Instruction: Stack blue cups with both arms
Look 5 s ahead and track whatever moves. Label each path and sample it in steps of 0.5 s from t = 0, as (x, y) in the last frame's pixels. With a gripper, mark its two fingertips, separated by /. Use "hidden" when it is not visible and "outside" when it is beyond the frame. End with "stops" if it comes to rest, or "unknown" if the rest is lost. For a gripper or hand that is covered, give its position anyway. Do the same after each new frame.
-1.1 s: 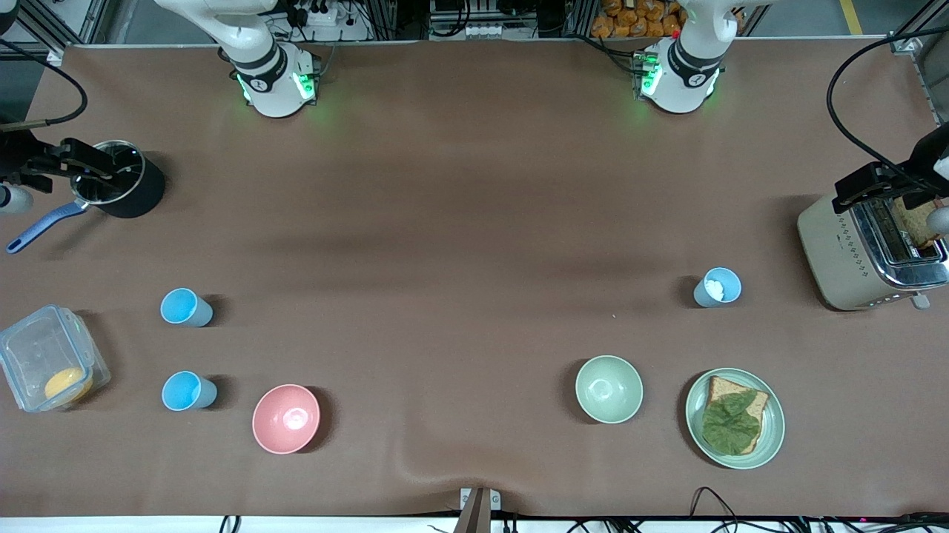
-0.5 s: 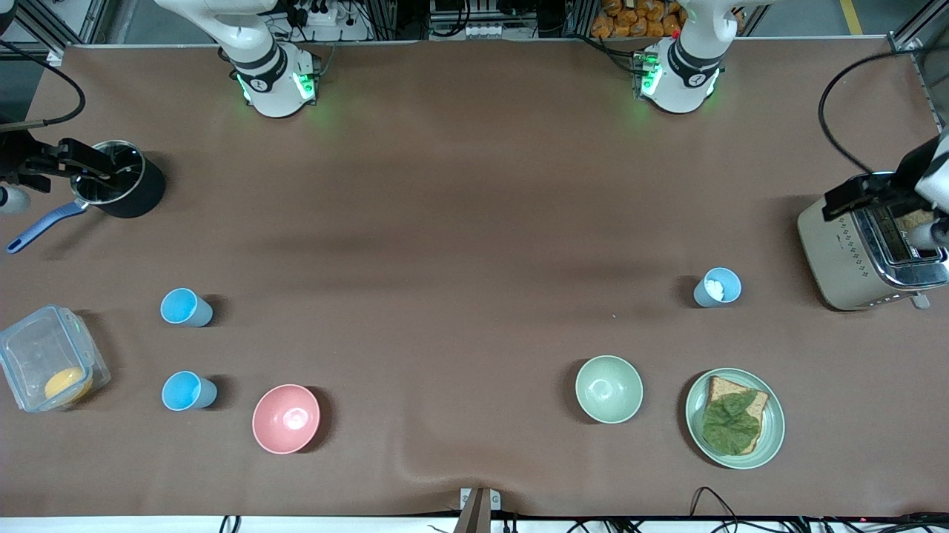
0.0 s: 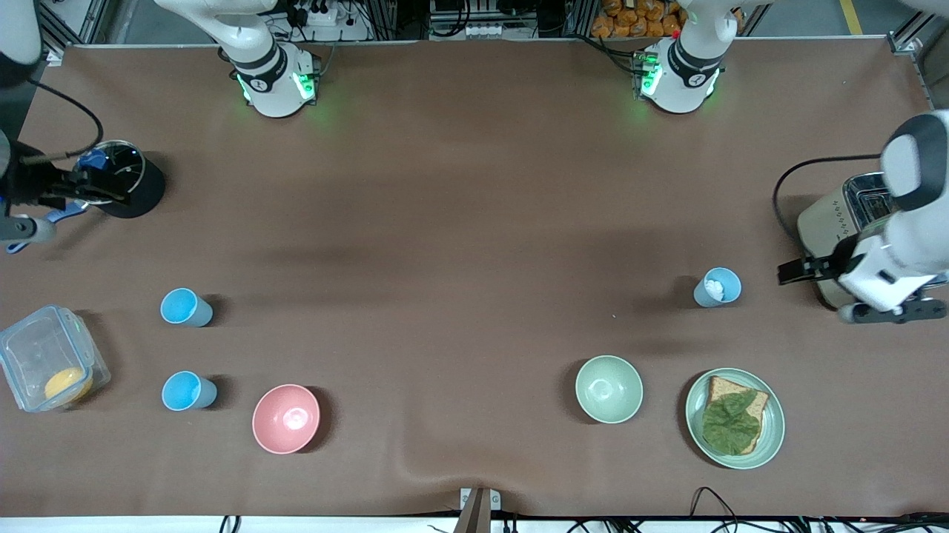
bright blue cup: (185, 308) (185, 308) (185, 308) (186, 308) (187, 308) (187, 307) (189, 295) (215, 275) (274, 251) (355, 237) (437, 236)
pale blue cup with white contents: (718, 287) (718, 287) (718, 287) (710, 285) (681, 277) (577, 251) (505, 238) (478, 242) stops
robot's left gripper: (783, 280)/(834, 276) (741, 288)/(785, 285) (724, 286)/(764, 283) (731, 287)/(743, 286) (713, 281)/(714, 281) (592, 247)/(593, 247) (509, 229)/(510, 229) (489, 238)/(491, 238) (476, 248)/(506, 238) (527, 266)/(569, 252) (634, 284)/(684, 274)
robot's right gripper: (68, 204)/(127, 200) (115, 235)/(166, 232) (114, 276)/(159, 273) (128, 313)/(169, 304) (142, 318)/(181, 307) (163, 311)/(176, 307) (167, 305)/(168, 305) (192, 285)/(193, 284) (252, 262)/(253, 261) (331, 251)/(333, 250) (425, 236)/(426, 235)

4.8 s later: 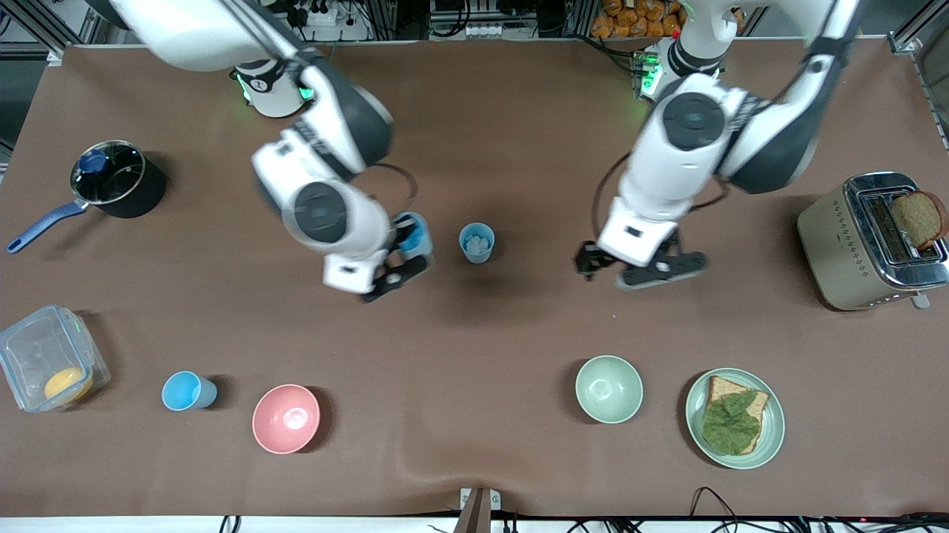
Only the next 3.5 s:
bright blue cup: (411, 235) (472, 237) (479, 233) stops
robot's left gripper: (589, 277)/(637, 266) (685, 276)/(736, 263) (733, 258)/(790, 246) (785, 244)/(846, 235) (823, 202)/(885, 191) (838, 191)/(902, 184) (841, 177)/(908, 173) (846, 170)/(914, 165)
robot's right gripper: (393, 244)/(394, 244) (441, 235)/(442, 235) (457, 236)/(458, 235) (457, 238)/(459, 237) (431, 248)/(461, 239) (308, 277)/(354, 262) (161, 262)/(213, 251) (87, 217)/(145, 210)

